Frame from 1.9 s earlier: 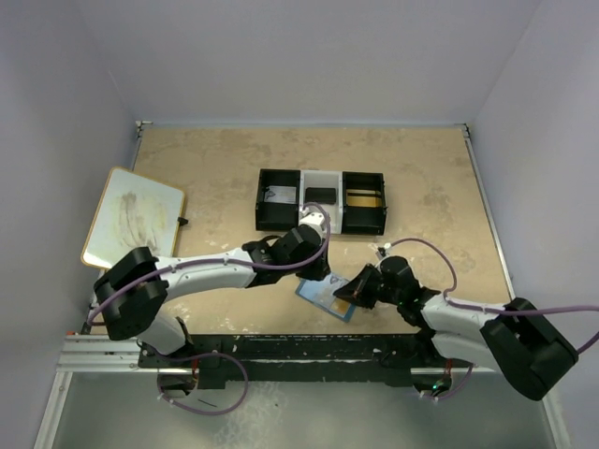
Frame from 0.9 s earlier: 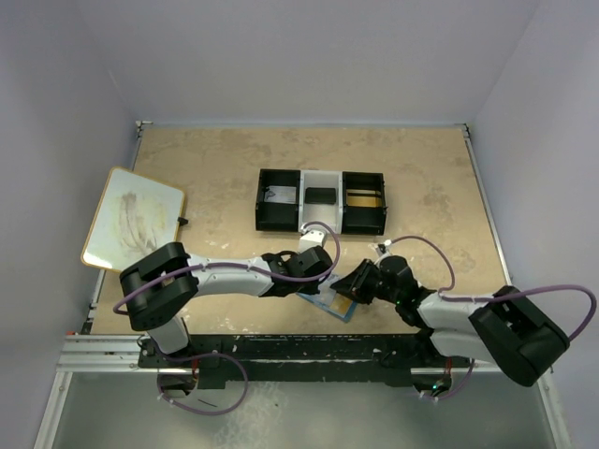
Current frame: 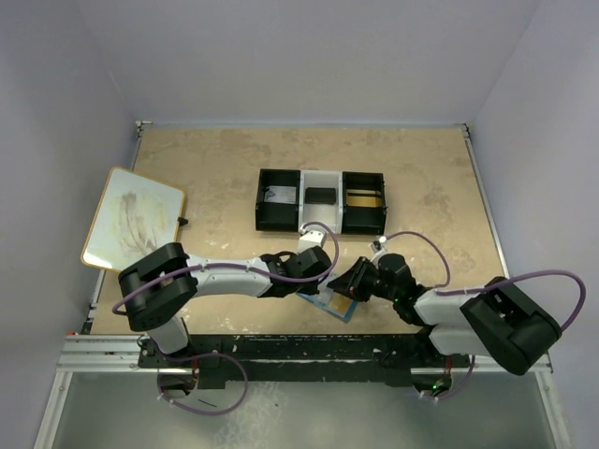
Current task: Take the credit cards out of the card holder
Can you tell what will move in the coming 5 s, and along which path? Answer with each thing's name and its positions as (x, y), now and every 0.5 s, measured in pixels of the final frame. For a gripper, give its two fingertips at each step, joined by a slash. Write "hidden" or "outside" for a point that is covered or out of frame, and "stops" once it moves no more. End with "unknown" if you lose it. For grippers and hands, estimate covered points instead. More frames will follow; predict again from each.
silver credit card: (328, 290) (328, 290) (328, 290) (328, 290) (330, 290) (332, 290) (335, 289) (337, 285) (338, 264) (330, 225) (297, 192)
robot's left gripper: (315, 284)/(317, 285) (314, 286)/(316, 286) (314, 286)/(316, 286) (314, 286)/(316, 286) (314, 286)/(316, 286) (314, 286)/(316, 286) (311, 287)/(313, 287) (307, 281)/(310, 281) (265, 253)/(287, 253) (189, 224)/(216, 215) (183, 229)/(210, 221)
robot's right gripper: (328, 283)/(331, 286) (327, 286)/(329, 288) (327, 284)/(329, 286) (328, 284)/(328, 284) (334, 286)/(335, 288) (332, 285)/(332, 285) (337, 284)/(337, 284) (341, 280)/(341, 280) (346, 263)/(346, 263) (336, 219)/(336, 219) (296, 189)/(296, 189)

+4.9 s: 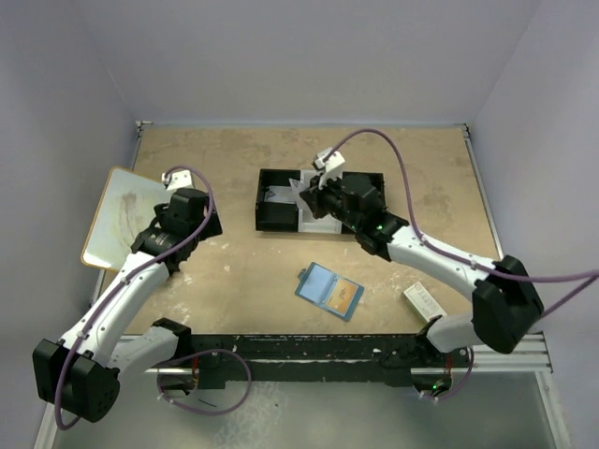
silver credit card: (299, 194) (280, 183) (277, 191) (279, 194) hidden hidden hidden hidden hidden (284, 195) (284, 195)
robot's left gripper: (184, 229)/(211, 221) (174, 228)/(201, 218) (171, 227)/(199, 217) (169, 226)/(196, 216) (167, 226)/(195, 215) (167, 226)/(195, 215) (167, 226)/(195, 215) (169, 227)/(196, 216) (170, 227)/(198, 216) stops
robot's right gripper: (301, 192)/(301, 192) (277, 177)/(277, 177) (275, 183)/(275, 183) (276, 182)/(276, 182) (278, 184)/(278, 184) (280, 187)/(281, 186) (278, 190)/(280, 184) (279, 193)/(282, 185) (279, 193)/(283, 185) (283, 172)/(292, 164) (334, 232)/(346, 232)

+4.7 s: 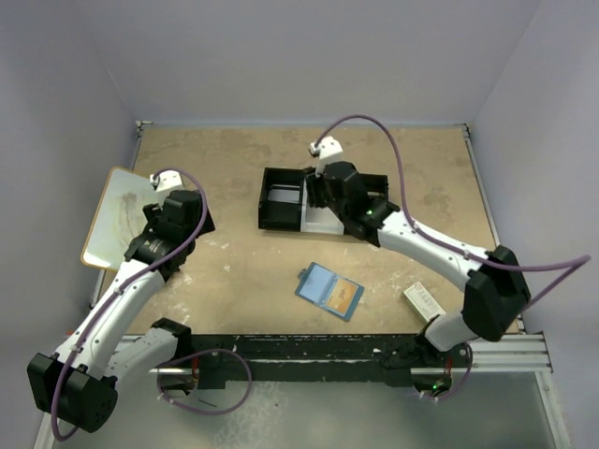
blue card holder: (329, 291) (329, 291) (329, 291) (328, 290) (326, 290) stops
gold credit card: (343, 296) (342, 296) (342, 296) (340, 296) (338, 296) (338, 296) (331, 300) (317, 301) stops
robot's left gripper: (173, 226)/(201, 216) (174, 226)/(202, 216) (176, 227)/(204, 218) (210, 234)/(234, 227) (253, 265)/(274, 262) (265, 282)/(285, 278) (278, 295)/(298, 291) (279, 290)/(299, 285) (302, 276)/(322, 272) (309, 269)/(330, 267) (277, 276)/(298, 271)
robot's right gripper: (308, 185)/(320, 181) (342, 253)/(354, 255) (343, 284)/(354, 288) (340, 285)/(348, 289) (341, 279)/(353, 285) (341, 276)/(355, 279) (336, 290)/(347, 291) (326, 306)/(333, 308) (316, 312)/(323, 314) (317, 310)/(324, 312) (323, 287)/(331, 289)

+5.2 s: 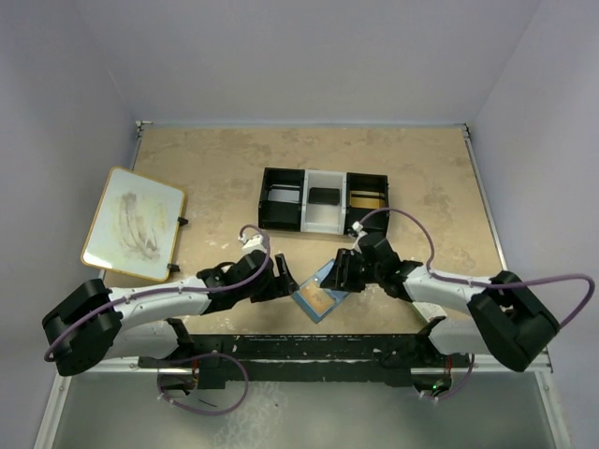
blue card holder: (322, 291) (323, 293) (325, 295) (327, 296) (329, 297) (332, 297) (332, 299) stops
robot's left gripper: (278, 291)/(297, 286) (293, 295)/(302, 292) (305, 278)/(310, 277) (302, 290)/(310, 289) (309, 298)/(311, 298) (309, 296)/(310, 296) (308, 294)/(308, 294) (308, 294)/(308, 294) (308, 294)/(308, 294) (308, 294)/(308, 294) (311, 287)/(316, 287)
robot's right gripper: (320, 284)/(329, 286) (325, 296)/(328, 297) (330, 296)/(332, 298) (324, 291)/(328, 292) (324, 292)/(325, 293) (327, 293)/(328, 294) (328, 293)/(328, 293) (331, 298)/(331, 298) stops

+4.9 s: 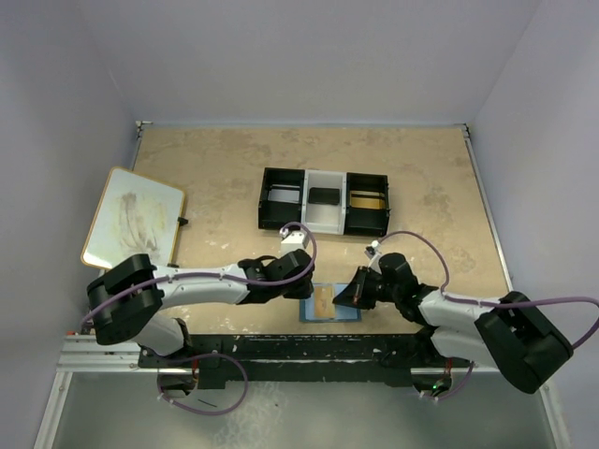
gold credit card: (324, 301) (324, 301) (324, 301) (324, 301) (324, 301) (325, 301) (329, 300) (330, 298) (337, 287) (341, 239) (351, 220)
robot's left gripper: (307, 288)/(312, 288) (321, 298)/(322, 298) (316, 298)/(316, 298) (315, 296)/(316, 296) (314, 295)/(317, 295) (315, 295)/(315, 295) (316, 295)/(316, 295) (316, 295)/(316, 295) (314, 294)/(317, 294) (290, 267)/(306, 267) (252, 250)/(273, 248)
robot's right gripper: (333, 299)/(333, 299) (333, 299)/(333, 299) (331, 297)/(334, 299) (328, 295)/(335, 298) (329, 297)/(334, 299) (332, 298)/(332, 298) (332, 299)/(335, 301) (331, 296)/(331, 296) (337, 284)/(337, 284) (344, 236)/(344, 236) (380, 191)/(380, 191)

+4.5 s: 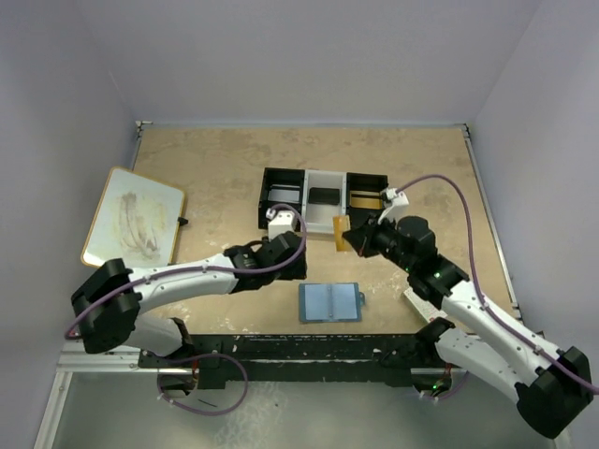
gold credit card: (342, 233) (352, 219) (363, 205) (367, 199) (368, 200) (367, 201) (367, 201) hidden (367, 198) stops
robot's left gripper: (288, 265)/(305, 265) (250, 250)/(271, 248) (227, 240)/(250, 239) (216, 237)/(240, 236) (214, 236)/(238, 234) (214, 236)/(238, 234) (214, 236)/(238, 234) (214, 236)/(238, 235) (214, 235)/(238, 234) (204, 230)/(230, 226) (199, 229)/(225, 225)
robot's right gripper: (344, 232)/(344, 232) (381, 189)/(381, 189) (376, 182)/(376, 182) (372, 185)/(372, 185) (366, 186)/(366, 186) (364, 186)/(364, 186) (364, 189)/(365, 188) (364, 198)/(365, 193) (362, 187)/(369, 176) (330, 223)/(349, 222) (300, 286)/(325, 287)

